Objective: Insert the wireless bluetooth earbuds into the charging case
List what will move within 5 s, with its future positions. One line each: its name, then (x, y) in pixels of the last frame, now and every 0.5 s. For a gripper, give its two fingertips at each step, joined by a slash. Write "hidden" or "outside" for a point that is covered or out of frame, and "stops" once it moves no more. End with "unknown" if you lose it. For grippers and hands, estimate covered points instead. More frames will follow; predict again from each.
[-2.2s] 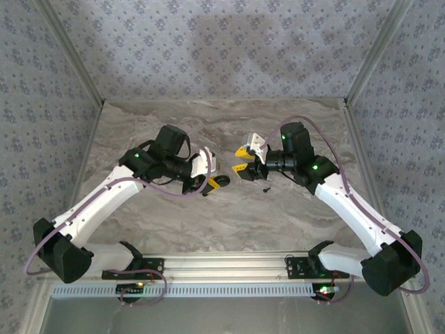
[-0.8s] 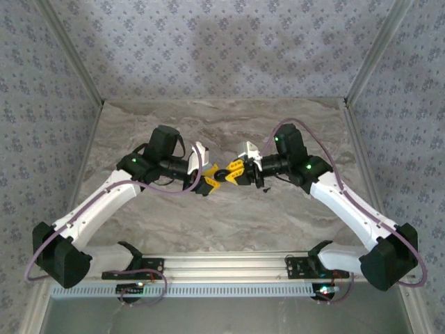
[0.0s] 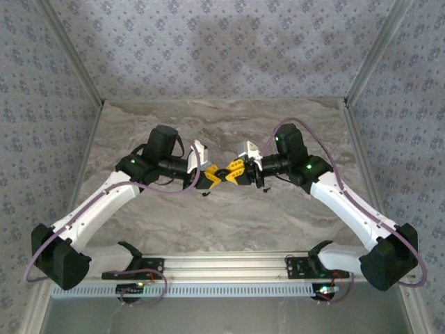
black charging case: (222, 175) (216, 171) (211, 168) (202, 165) (180, 159) (168, 156) (165, 156) (165, 157) (165, 157) (166, 157) (181, 162)
robot's left gripper: (220, 176)/(220, 181) (219, 175)/(219, 180) (219, 176)/(219, 181) (200, 168)/(202, 171) (178, 165)/(181, 166) (169, 161)/(172, 162) (165, 161)/(168, 162) (165, 161)/(168, 162) (165, 161)/(168, 162) (166, 162)/(169, 163) (181, 167)/(184, 168)
robot's right gripper: (227, 176)/(227, 173) (228, 171)/(230, 158) (231, 163)/(235, 150) (236, 166)/(242, 155) (221, 181)/(221, 169) (214, 195)/(209, 186) (210, 198)/(204, 190) (207, 197)/(202, 191) (206, 196)/(204, 193) (205, 195)/(204, 192) (212, 179)/(211, 176)

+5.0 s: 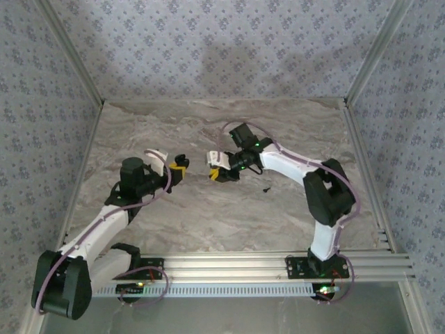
black charging case: (181, 162) (201, 162) (213, 159) (215, 155) stops
black earbud: hidden (224, 159) (223, 148) (217, 147) (215, 148) (214, 149) hidden hidden hidden (218, 150) (218, 152)
robot's left gripper: (181, 167)/(184, 169) (200, 167)/(202, 169) (214, 163)/(216, 166) (215, 160)/(217, 163) stops
robot's right gripper: (212, 179)/(211, 176) (224, 163)/(225, 159) (222, 150)/(224, 147) (217, 150)/(219, 147) (216, 152)/(218, 148) (214, 152)/(216, 149) (213, 151)/(215, 148) (213, 150)/(215, 147) (214, 153)/(216, 149) (219, 154)/(221, 150) (221, 153)/(223, 150)

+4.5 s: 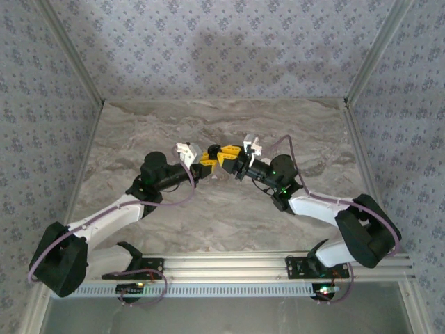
robot's right gripper: (218, 154)/(221, 150) (221, 153)/(223, 150) (225, 150)/(230, 145) (225, 152)/(230, 151) (221, 152)/(224, 152) (223, 152)/(226, 151) (220, 153)/(221, 153) (218, 153)/(219, 153) (217, 153)/(217, 153) (214, 153)/(217, 153) (219, 154)/(222, 153)

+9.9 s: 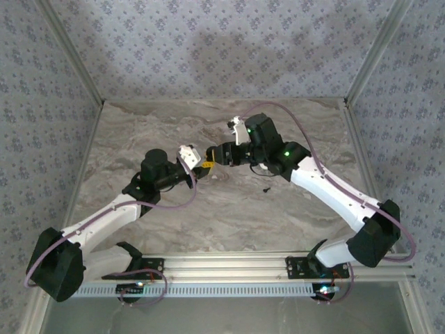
black charging case: (213, 154) (214, 157) (215, 160) (216, 163) stops
robot's left gripper: (211, 159)/(213, 162) (211, 158)/(213, 162) (211, 161)/(213, 164) (215, 167)/(217, 170) stops
robot's right gripper: (213, 155)/(220, 154) (212, 154)/(218, 153) (213, 156)/(216, 155) (217, 163)/(218, 161) (219, 167)/(222, 161) (224, 162)/(228, 153) (225, 158)/(228, 155) (223, 158)/(224, 156) (219, 161)/(222, 158) (226, 160)/(230, 156) (239, 161)/(245, 159)

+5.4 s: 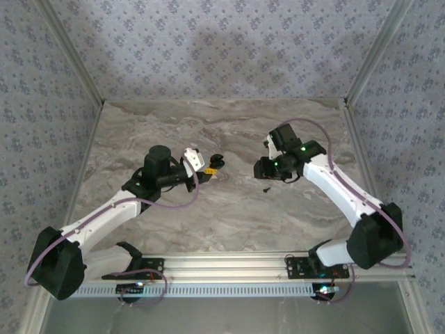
black charging case: (216, 162) (215, 164) (215, 164) (216, 164) (216, 164) (216, 164) (216, 164) (216, 166) (218, 168) (221, 170) (224, 172)
black earbud: (218, 164) (217, 165) (217, 165) (218, 166) (218, 166) (218, 166) (218, 166) (218, 167) (220, 169) (223, 171) (226, 173)
robot's left gripper: (214, 166)/(216, 170) (212, 167)/(214, 171) (213, 168)/(214, 172) (213, 168)/(214, 172) (213, 168)/(214, 172) (213, 168)/(214, 172) (213, 168)/(214, 172) (212, 171)/(214, 174) (216, 173)/(217, 176) (220, 175)/(221, 178) (221, 175)/(223, 179)
robot's right gripper: (257, 175)/(267, 175) (260, 183)/(272, 182) (257, 185)/(268, 184) (261, 194)/(271, 193) (263, 184)/(272, 183) (263, 191)/(270, 190) (264, 191)/(270, 190) (262, 188)/(267, 188) (258, 184)/(263, 184) (252, 180)/(257, 180) (241, 169)/(246, 169)

